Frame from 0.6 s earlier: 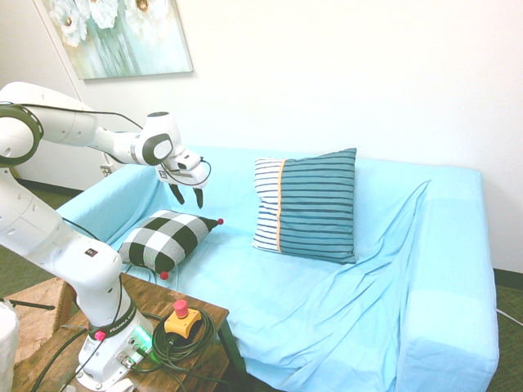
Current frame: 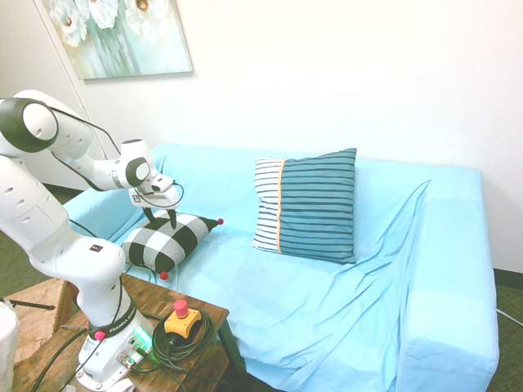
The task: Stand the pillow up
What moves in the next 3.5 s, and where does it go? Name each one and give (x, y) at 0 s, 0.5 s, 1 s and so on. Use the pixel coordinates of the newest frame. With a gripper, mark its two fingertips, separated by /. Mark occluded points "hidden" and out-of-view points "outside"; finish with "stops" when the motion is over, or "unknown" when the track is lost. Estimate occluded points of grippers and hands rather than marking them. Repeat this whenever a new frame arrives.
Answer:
black and white checkered pillow: (166, 240) (166, 240) (166, 240) (168, 237) (177, 213) (190, 201) (204, 196) (204, 196)
gripper: (177, 225)/(160, 223) (145, 258)/(128, 258) (146, 271)/(130, 271) (150, 262)/(136, 261) (157, 206)/(143, 206) (175, 179)/(161, 178) (181, 165)/(167, 164) (199, 181)/(183, 181)

